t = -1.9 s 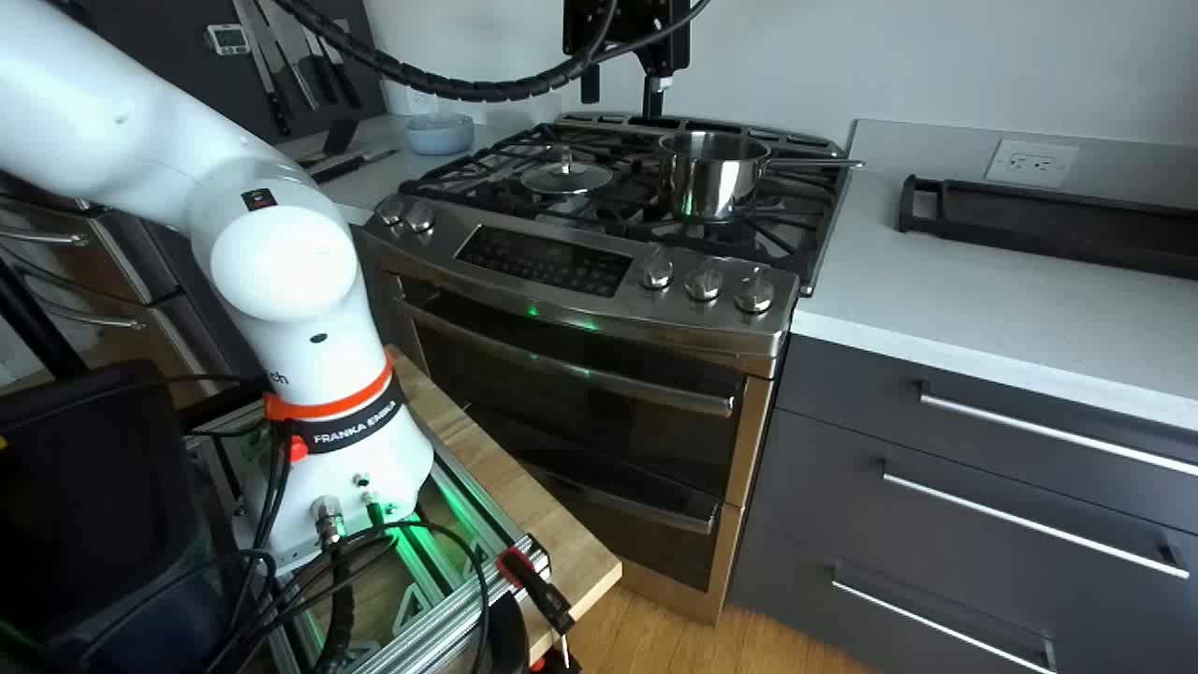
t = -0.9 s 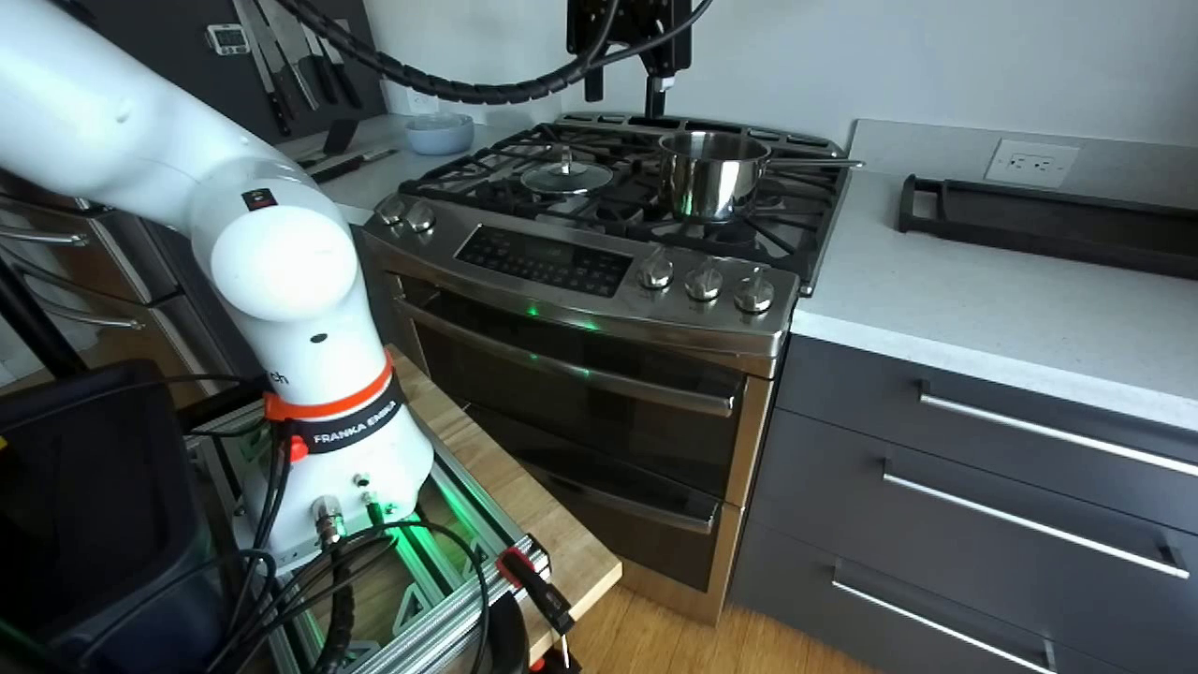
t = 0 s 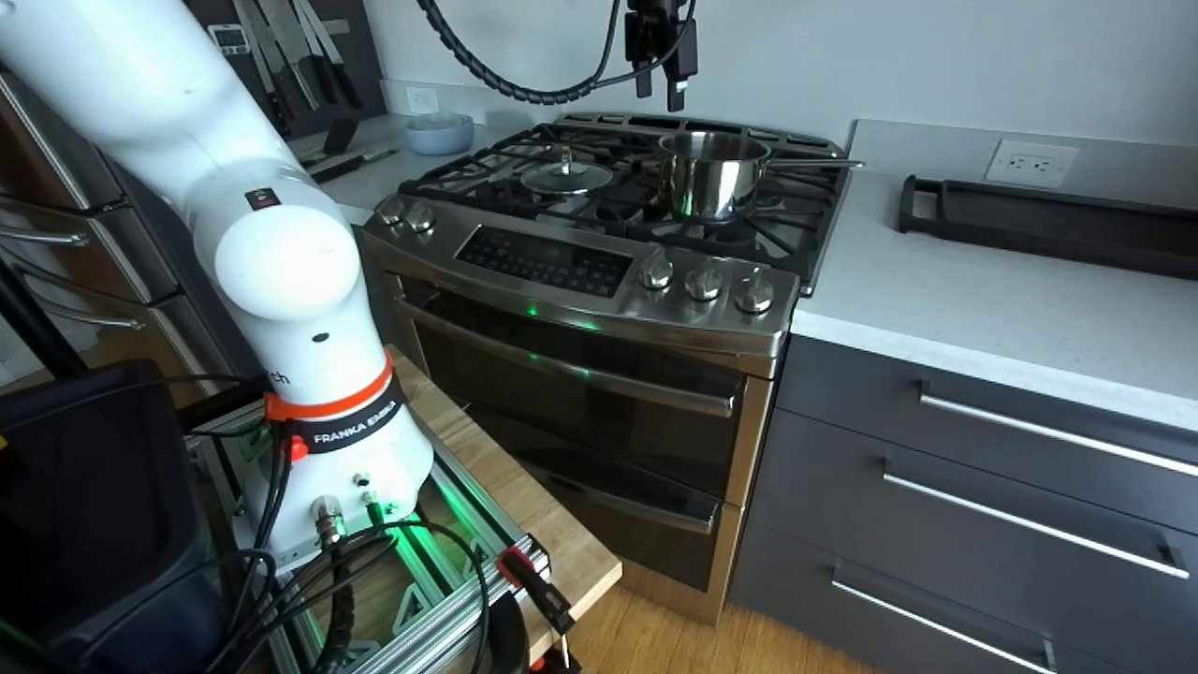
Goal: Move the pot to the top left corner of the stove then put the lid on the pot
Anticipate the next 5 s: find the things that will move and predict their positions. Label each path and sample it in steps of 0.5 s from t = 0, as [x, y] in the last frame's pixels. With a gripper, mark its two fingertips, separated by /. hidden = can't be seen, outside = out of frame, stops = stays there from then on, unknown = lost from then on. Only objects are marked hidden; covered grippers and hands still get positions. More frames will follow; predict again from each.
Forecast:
gripper: [677, 111]/[647, 99] [694, 132]/[671, 119] [696, 137]/[673, 123] [698, 141]/[676, 127] [702, 151]/[682, 137] [698, 156]/[691, 150] [695, 155]/[694, 153] [693, 152]/[691, 151] [687, 145]/[685, 144] stops

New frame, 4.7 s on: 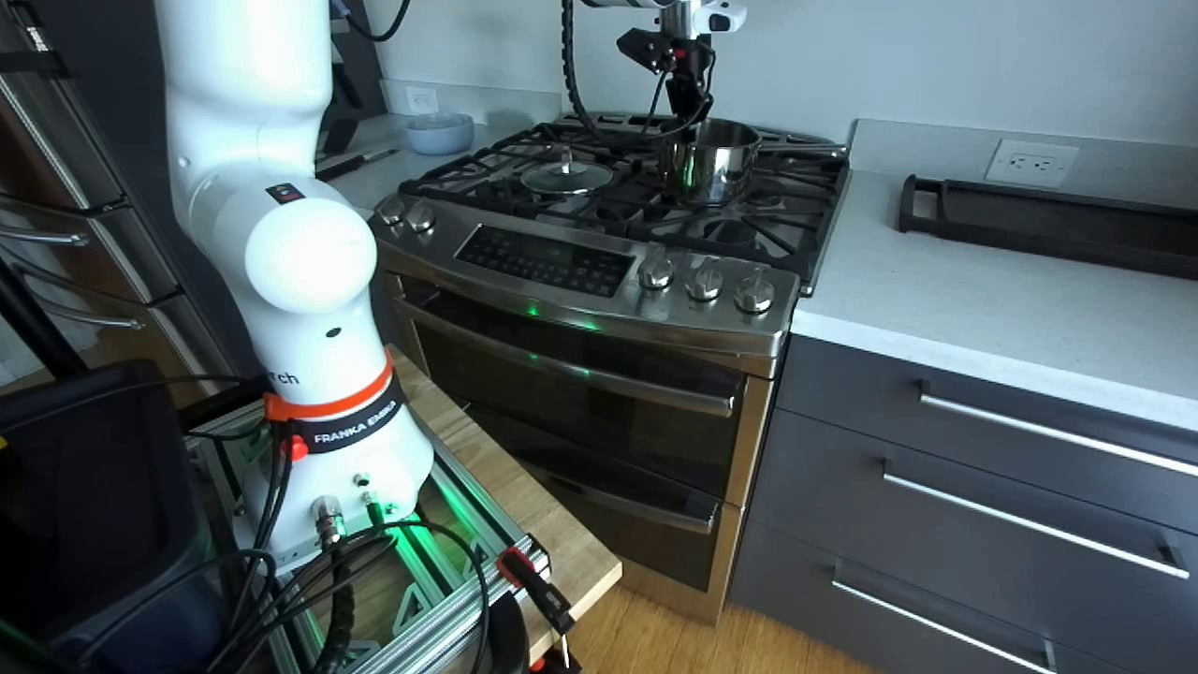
steel saucepan: [711, 161] [715, 158] [720, 155] [733, 151] [744, 148] [747, 148] stops
gripper: [691, 142]/[689, 141] [690, 141]/[688, 140] [691, 140]/[689, 139] [703, 138]/[700, 138] [707, 135]/[704, 134] [712, 132]/[709, 131] [715, 133]/[712, 132] [724, 121]/[721, 121] stops

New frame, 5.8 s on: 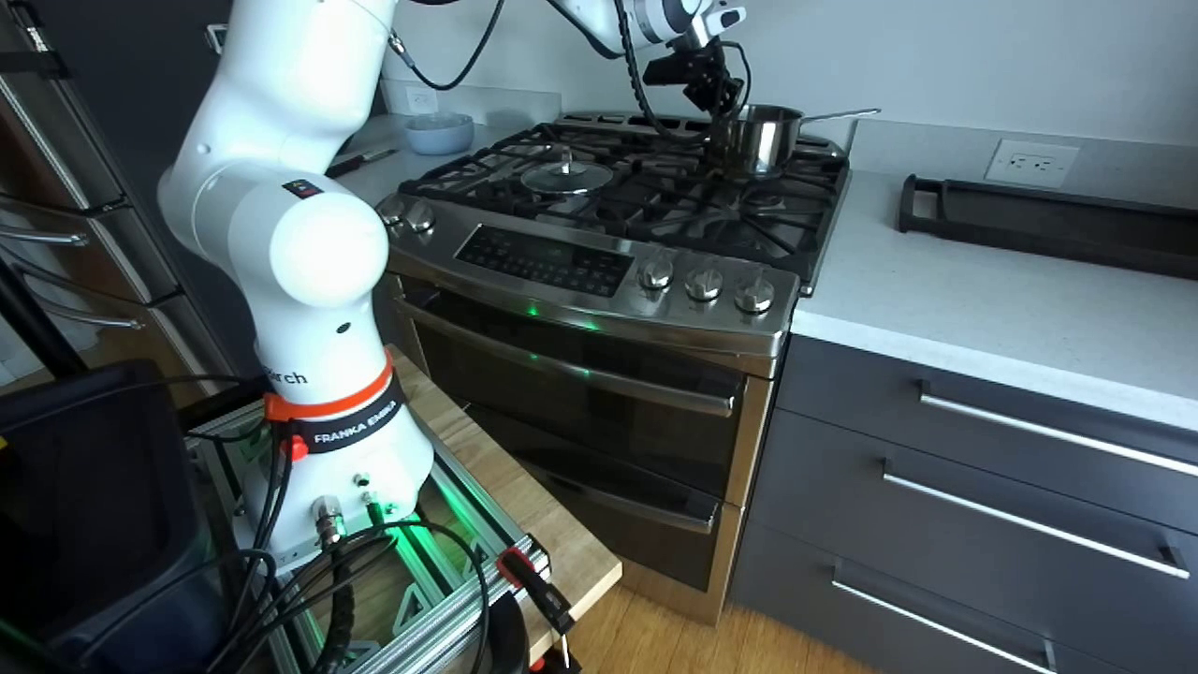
gripper: [727, 126]/[724, 126] [734, 126]/[730, 126] [746, 114]/[720, 115] [728, 68]/[692, 66] [682, 51]/[643, 46] [660, 53]/[619, 44] [616, 48]/[577, 29] [571, 66]/[528, 42] [566, 102]/[521, 83] [565, 129]/[519, 116] [575, 142]/[529, 137]

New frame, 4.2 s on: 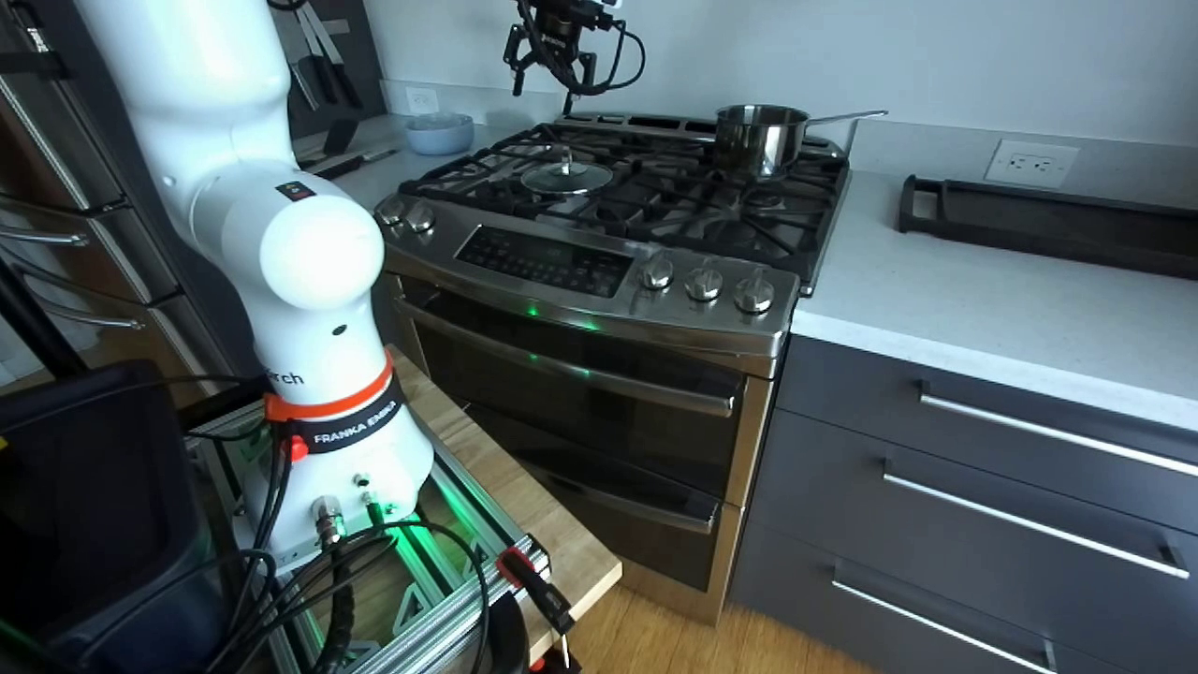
glass pot lid: [565, 176] [565, 176] [565, 176] [565, 176] [565, 176] [565, 176] [574, 171] [590, 159] [617, 139] [635, 127] [644, 128]
gripper: [565, 115]/[520, 98] [568, 134]/[522, 124] [578, 147]/[532, 142] [579, 157]/[544, 154] [587, 156]/[547, 155] [579, 163]/[555, 162] [574, 161]/[568, 161] [587, 147]/[583, 147] [622, 120]/[618, 120] [634, 113]/[630, 113] [643, 115]/[639, 115]

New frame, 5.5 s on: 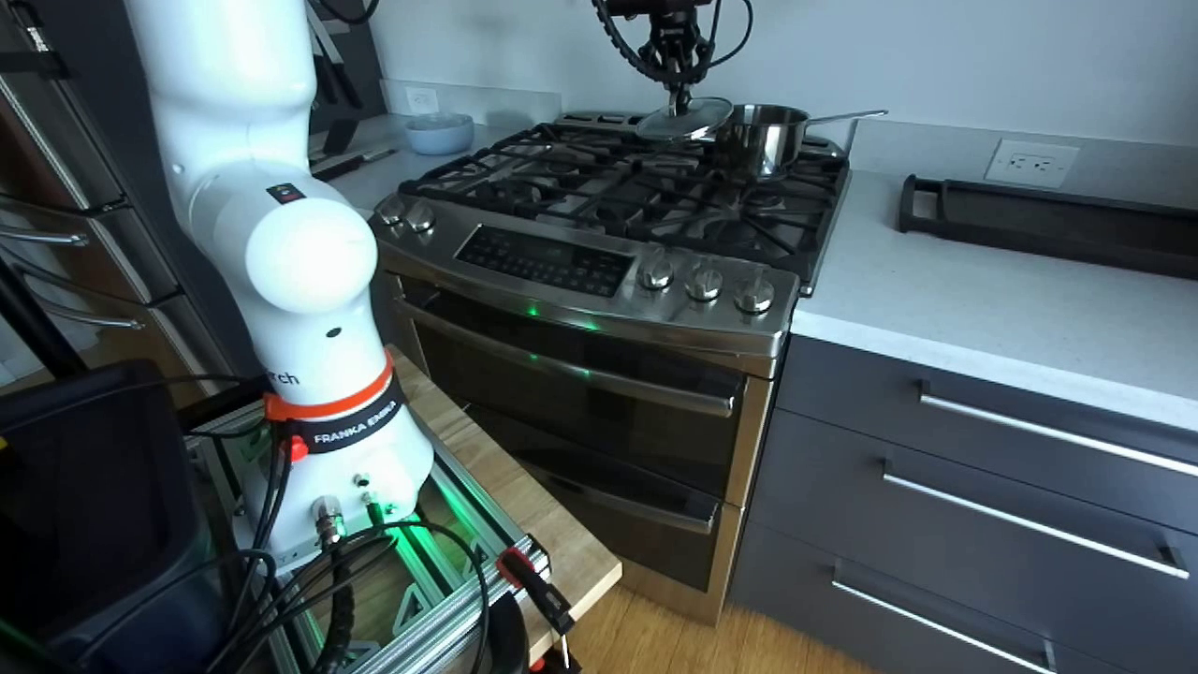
glass pot lid: [683, 118] [700, 112] [713, 109] [726, 107] [728, 108] [734, 109] [742, 109] [750, 109] [754, 107] stops
gripper: [683, 104]/[679, 104] [703, 97]/[699, 97] [714, 95]/[711, 94] [726, 93]/[723, 92] [727, 92]/[724, 91] [736, 96]/[734, 95] [742, 95]/[739, 93] [748, 93]/[746, 92] [752, 92]/[750, 90] [758, 91]/[756, 89] [766, 91]/[765, 89]

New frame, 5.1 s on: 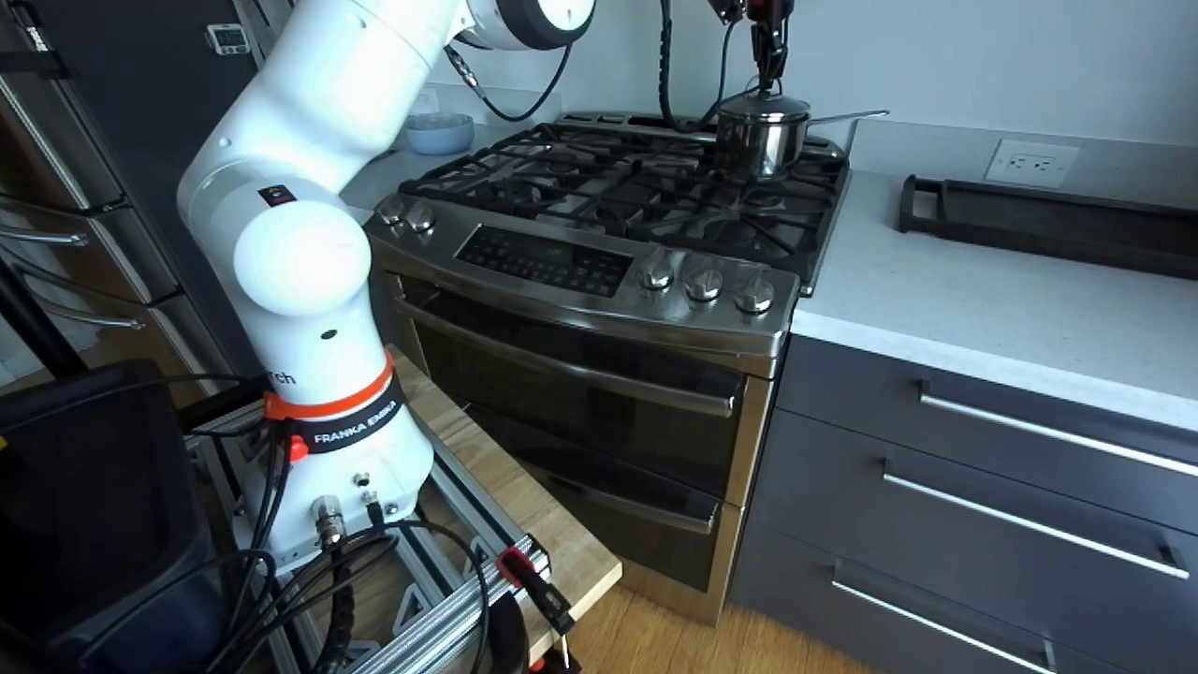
gripper: [768, 91]/[767, 89] [775, 92]/[773, 91] [775, 93]/[774, 91] [772, 94]/[770, 93] [768, 95]/[766, 93] [767, 95]/[766, 94] [766, 95]/[759, 87] [782, 73]/[763, 58] [782, 64]/[760, 49] [780, 48]/[753, 35] [774, 35]/[743, 24]

